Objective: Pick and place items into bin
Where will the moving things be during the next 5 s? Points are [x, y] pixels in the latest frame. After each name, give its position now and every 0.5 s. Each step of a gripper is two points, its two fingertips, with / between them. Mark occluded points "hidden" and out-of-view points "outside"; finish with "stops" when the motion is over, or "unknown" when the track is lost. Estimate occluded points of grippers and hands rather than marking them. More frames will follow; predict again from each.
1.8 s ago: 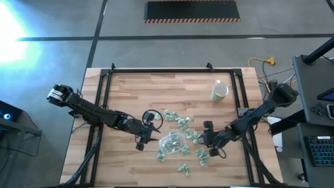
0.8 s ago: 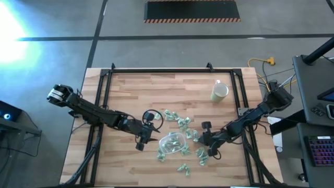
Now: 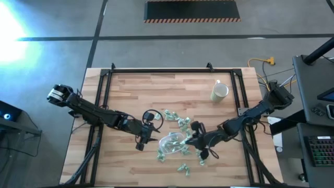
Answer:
green wrapped candy: [184, 142] [182, 143] [176, 144] stops
green wrapped candy: [158, 116] [158, 116] [158, 116] [158, 116] [158, 116] [158, 116] [158, 116] [158, 116] [158, 116] [159, 116] [161, 124]
robot's left gripper: [160, 133]/[158, 139] [160, 132]/[158, 139] [160, 133]/[158, 139] [159, 133]/[158, 139] [155, 133]/[154, 139] [154, 115]/[154, 120] [157, 107]/[157, 113] [159, 109]/[159, 114] [159, 111]/[159, 113] [159, 108]/[159, 109] [161, 122]/[161, 122]
robot's right gripper: [185, 143]/[185, 142] [183, 144]/[183, 144] [177, 145]/[177, 144] [178, 146]/[177, 141] [185, 148]/[183, 143] [186, 147]/[185, 142] stops

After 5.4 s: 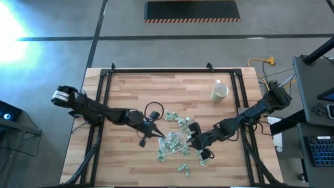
green wrapped candy: [164, 139] [170, 144] stops
robot's left gripper: [164, 136]/[164, 136] [171, 142]/[171, 142] [172, 140]/[170, 144] [171, 140]/[169, 145] [171, 140]/[169, 145] [171, 140]/[169, 145] [171, 140]/[169, 145] [171, 140]/[169, 145] [171, 139]/[169, 144] [168, 128]/[167, 133] [163, 125]/[163, 131]
robot's right gripper: [188, 145]/[187, 143] [189, 145]/[188, 142] [190, 145]/[189, 142] [199, 152]/[198, 150] [198, 152]/[197, 148] [199, 152]/[197, 147] [200, 154]/[198, 149] [197, 153]/[196, 149] [196, 149]/[196, 149] [194, 145]/[193, 145] [196, 151]/[196, 149]

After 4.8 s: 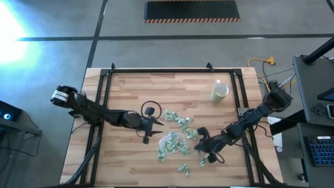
green wrapped candy: [197, 150] [198, 150] [197, 148] [197, 148] [195, 148] [189, 143] [181, 143] [178, 143] stops
robot's left gripper: [164, 125]/[163, 131] [163, 125]/[163, 131] [163, 125]/[163, 131] [163, 125]/[163, 131] [163, 125]/[163, 131] [163, 125]/[162, 131] [163, 125]/[162, 131] [163, 125]/[162, 131] [163, 125]/[162, 131] [162, 127]/[161, 133] [161, 120]/[161, 125]
robot's right gripper: [195, 149]/[195, 149] [197, 151]/[196, 148] [197, 149]/[195, 145] [196, 147]/[196, 147] [193, 147]/[193, 147] [187, 141]/[187, 141] [179, 141]/[179, 141] [176, 142]/[176, 142] [176, 144]/[176, 142] [178, 145]/[176, 141] [181, 142]/[181, 139]

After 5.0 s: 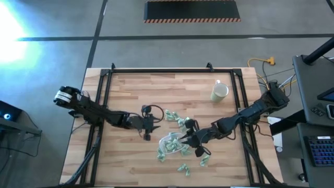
green wrapped candy: [167, 112] [167, 112] [167, 112] [167, 112] [167, 112] [168, 112] [169, 110] [169, 113] [166, 127] [168, 139] [169, 142]
robot's left gripper: [161, 120]/[161, 125] [165, 110]/[165, 115] [166, 108]/[166, 113] [167, 108]/[167, 113] [167, 108]/[167, 113] [167, 110]/[167, 112] [167, 109]/[167, 109] [167, 110]/[167, 110] [165, 124]/[165, 124] [167, 138]/[167, 138] [168, 141]/[168, 141]
robot's right gripper: [181, 142]/[181, 139] [181, 142]/[181, 139] [181, 142]/[181, 139] [182, 142]/[181, 139] [182, 142]/[181, 139] [182, 142]/[182, 139] [183, 142]/[182, 139] [183, 141]/[183, 139] [186, 140]/[185, 139] [192, 137]/[191, 136] [196, 136]/[196, 134]

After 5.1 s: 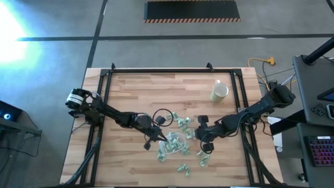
green wrapped candy: [195, 135] [195, 135] [195, 135] [195, 135] [195, 135] [195, 135] [194, 135] [191, 136] [188, 137] [181, 142] [180, 144]
robot's right gripper: [196, 136]/[196, 134] [198, 136]/[198, 134] [196, 139]/[195, 136] [195, 142]/[194, 135] [195, 139]/[194, 135] [195, 137]/[195, 136] [194, 137]/[194, 136] [191, 137]/[191, 137] [187, 138]/[187, 138] [180, 145]/[180, 145] [179, 145]/[179, 145]

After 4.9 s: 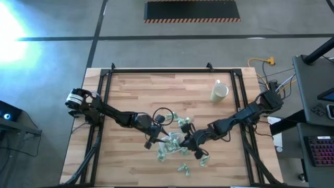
robot's left gripper: [169, 136]/[167, 141] [169, 136]/[167, 141] [169, 136]/[166, 142] [161, 147]/[158, 152] [160, 155]/[157, 161] [158, 153]/[156, 159] [159, 155]/[157, 161] [160, 155]/[158, 161] [159, 156]/[158, 159] [158, 158]/[158, 158] [162, 153]/[162, 153]
robot's right gripper: [179, 145]/[179, 145] [180, 147]/[179, 144] [184, 146]/[183, 142] [190, 147]/[189, 144] stops

